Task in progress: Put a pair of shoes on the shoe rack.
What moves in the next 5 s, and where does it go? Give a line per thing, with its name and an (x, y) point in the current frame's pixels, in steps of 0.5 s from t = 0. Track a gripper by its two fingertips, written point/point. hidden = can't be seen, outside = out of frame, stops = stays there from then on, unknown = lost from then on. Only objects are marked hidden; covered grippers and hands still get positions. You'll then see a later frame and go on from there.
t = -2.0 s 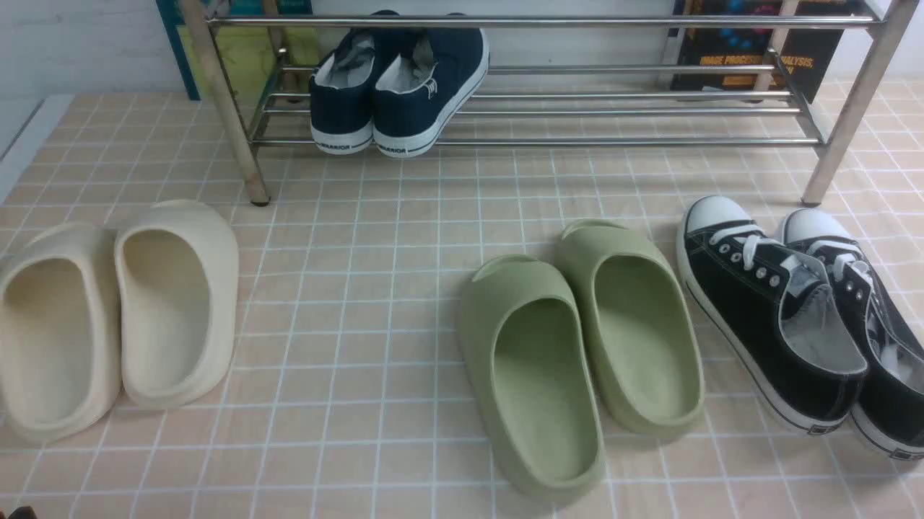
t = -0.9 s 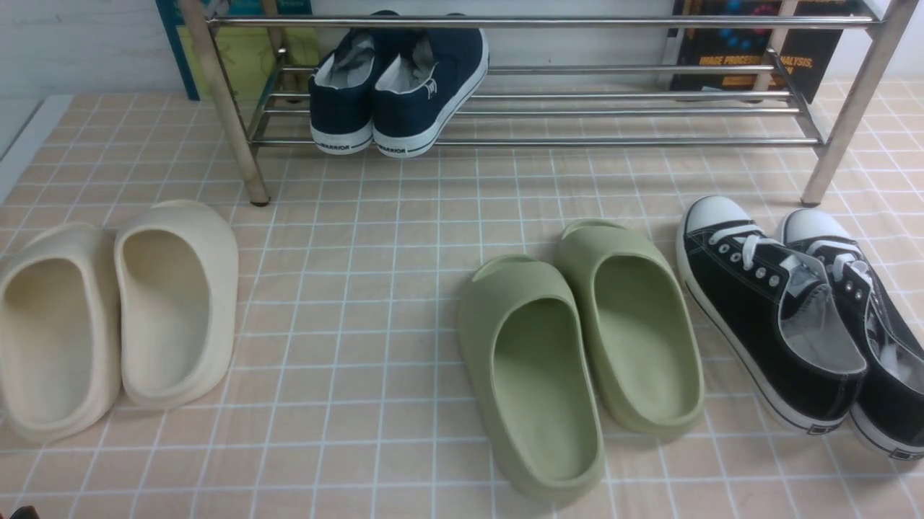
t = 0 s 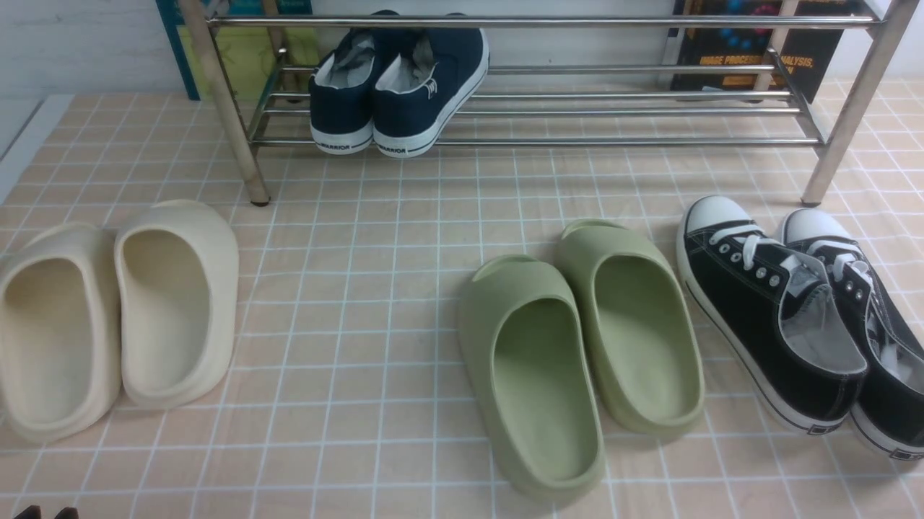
black canvas sneaker: (770, 314) (770, 314) (770, 314) (770, 314) (770, 314) (770, 314) (770, 314) (774, 307) (775, 261) (727, 178) (694, 145)
robot's right gripper: outside outside outside outside outside outside (813, 347)/(838, 336) (767, 389)/(797, 375) (789, 287)/(791, 286) (724, 212)/(726, 211) (674, 164)/(675, 163)

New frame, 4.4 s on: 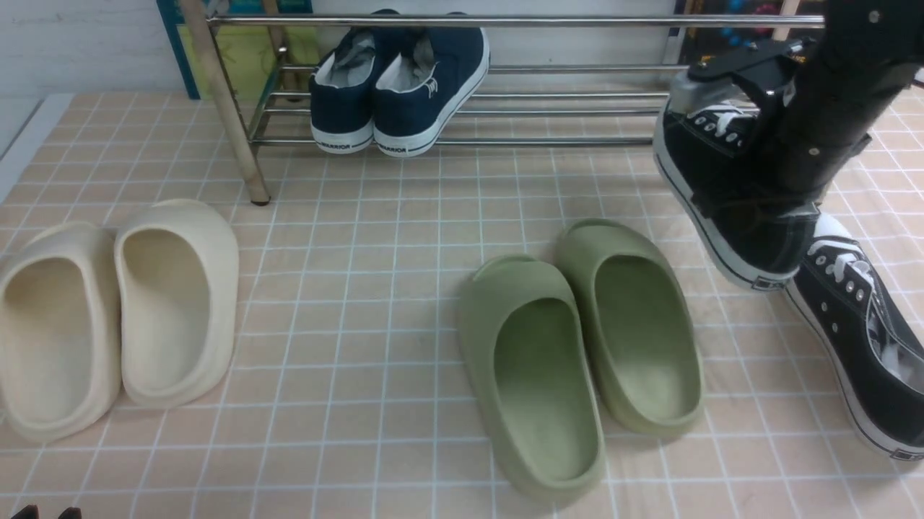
black canvas sneaker: (733, 185) (700, 152) (667, 119) (641, 93) (640, 94) (638, 94) stops
black canvas sneaker: (863, 330) (863, 330) (863, 330) (863, 330) (863, 330) (863, 330) (863, 330) (861, 329) (856, 240) (844, 217) (800, 187)
robot's right gripper: (736, 225)/(738, 224) (681, 167)/(682, 166) (649, 135)/(651, 134) (646, 118)/(682, 103) (677, 102)/(718, 86) (815, 304)/(858, 286) (874, 398)/(923, 390) (870, 397)/(880, 396) (871, 262)/(874, 262) (826, 245)/(828, 245) (752, 201)/(755, 201)

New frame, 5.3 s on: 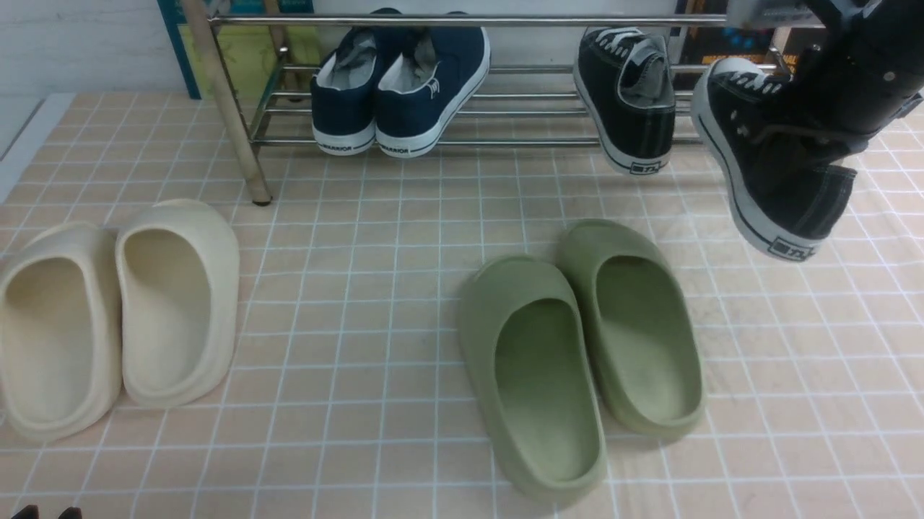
black canvas sneaker: (770, 160) (768, 156) (754, 140) (727, 112) (717, 102) stops
robot's right gripper: (758, 182)/(761, 182) (767, 195)/(770, 194) (741, 170)/(744, 169) (709, 126)/(712, 125) (693, 133)/(697, 131) (698, 116)/(726, 102) (731, 167)/(737, 165) (730, 180)/(730, 180) (755, 141)/(756, 141) outside outside

